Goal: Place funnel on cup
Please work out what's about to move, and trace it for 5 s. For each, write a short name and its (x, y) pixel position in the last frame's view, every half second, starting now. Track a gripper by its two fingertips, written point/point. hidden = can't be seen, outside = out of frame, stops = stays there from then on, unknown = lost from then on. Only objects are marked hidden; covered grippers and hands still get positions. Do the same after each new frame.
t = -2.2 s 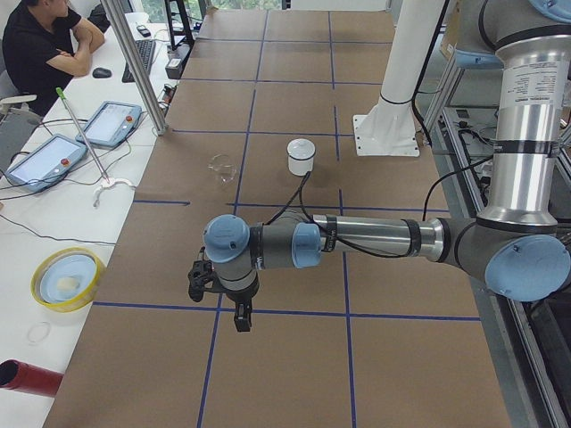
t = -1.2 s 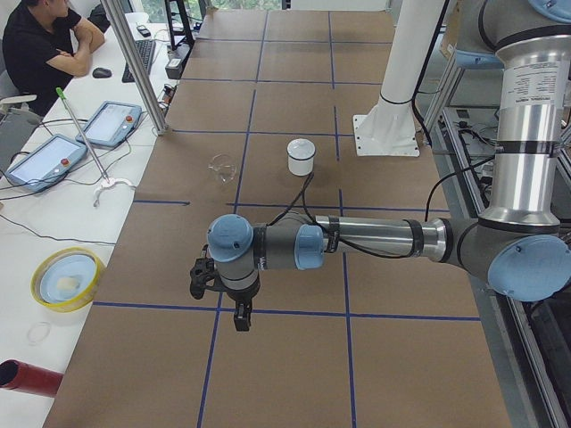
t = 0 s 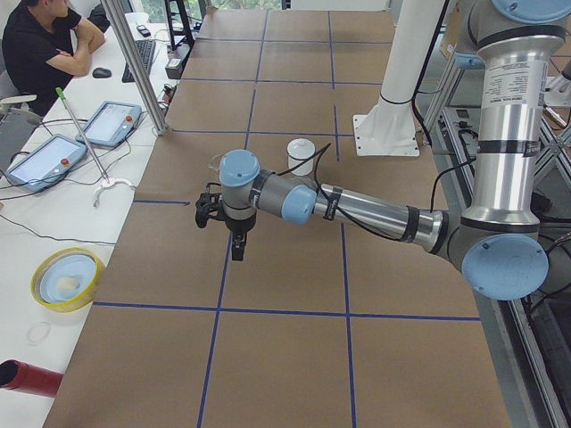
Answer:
white round lid: (301, 147) (301, 147) (301, 147) (301, 147) (301, 147) (301, 147) (300, 146) (299, 144) (298, 142) (295, 134) (307, 151)
robot's left gripper: (239, 258)/(243, 231) (255, 197)/(253, 174) (278, 154)/(271, 135) (296, 149)/(288, 134) (304, 149)/(296, 136) (304, 149)/(297, 137) (303, 149)/(296, 138) (302, 150)/(296, 140) (300, 145)/(297, 140) (294, 133)/(291, 127) (307, 150)/(303, 144)

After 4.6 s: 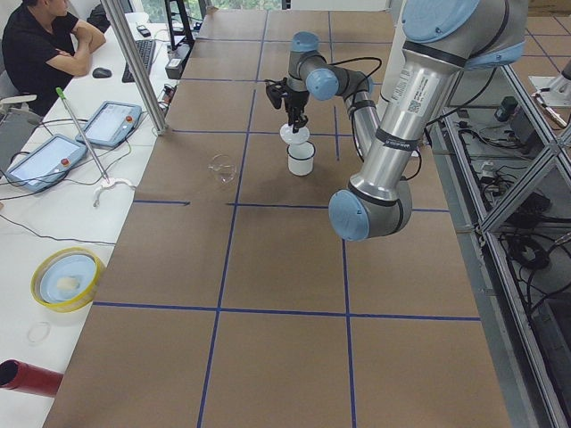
white round lid: (294, 133) (309, 154) (315, 171) (317, 183) (316, 190) stops
robot's left gripper: (295, 133)/(291, 127) (309, 153)/(305, 147) (317, 173)/(313, 167) (317, 184)/(313, 178) (316, 190)/(312, 184) (317, 192)/(310, 178) (295, 182)/(284, 167) (258, 171)/(245, 153) (236, 171)/(223, 152) (225, 170)/(211, 151) (218, 169)/(205, 152)

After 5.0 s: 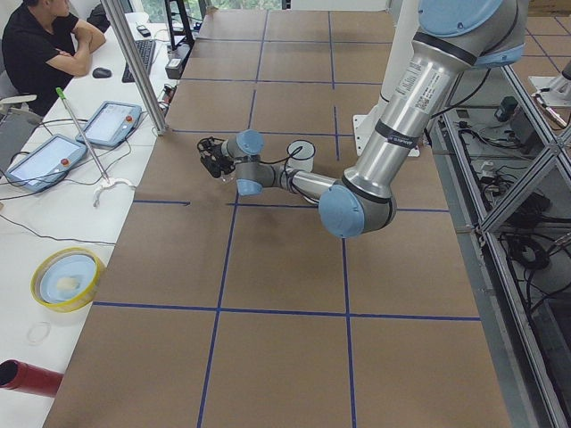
clear glass funnel: (223, 168) (223, 168) (223, 168) (221, 162) (218, 154) (234, 139) (264, 136) (295, 133) (302, 138) (302, 141) (302, 144)
robot's left gripper: (218, 169)/(205, 152) (216, 167)/(204, 153) (213, 165)/(206, 157) (211, 162)/(210, 160) (207, 144)/(206, 143) (223, 128)/(223, 127) (254, 120)/(253, 119) (285, 129)/(284, 129) (291, 135)/(290, 135) (293, 141)/(292, 141) (293, 143)/(292, 142)

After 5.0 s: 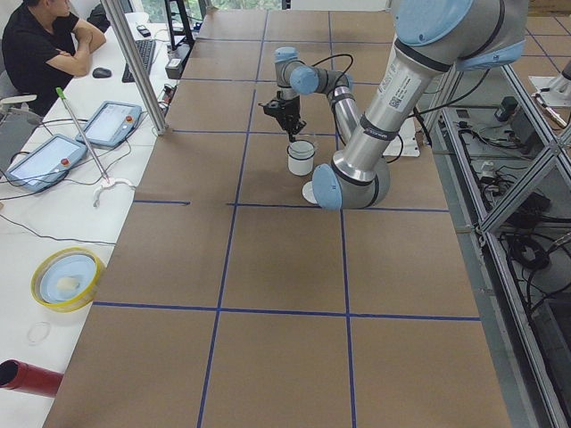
robot's left gripper: (293, 143)/(292, 142) (290, 143)/(289, 142) (291, 145)/(290, 145) (291, 144)/(291, 144) (291, 144)/(290, 144) (292, 145)/(285, 142) (295, 142)/(282, 132) (284, 147)/(278, 132) (255, 192)/(256, 173) (235, 260)/(243, 233) (241, 302)/(249, 270)

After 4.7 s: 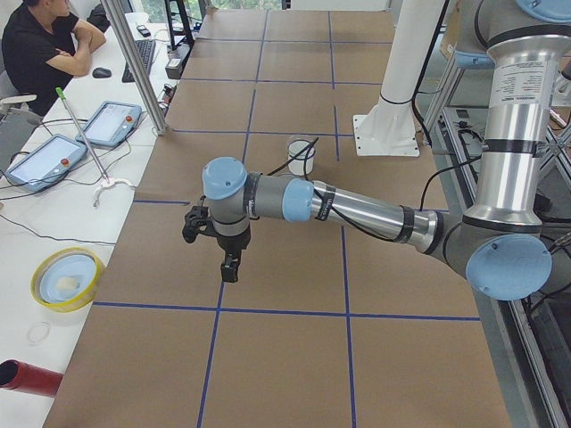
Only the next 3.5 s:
robot's left gripper: (234, 282)/(243, 252) (245, 308)/(253, 275) (243, 312)/(251, 279) (253, 329)/(257, 295) (251, 322)/(255, 288) (252, 316)/(256, 282) (255, 318)/(261, 284) (255, 318)/(261, 284)

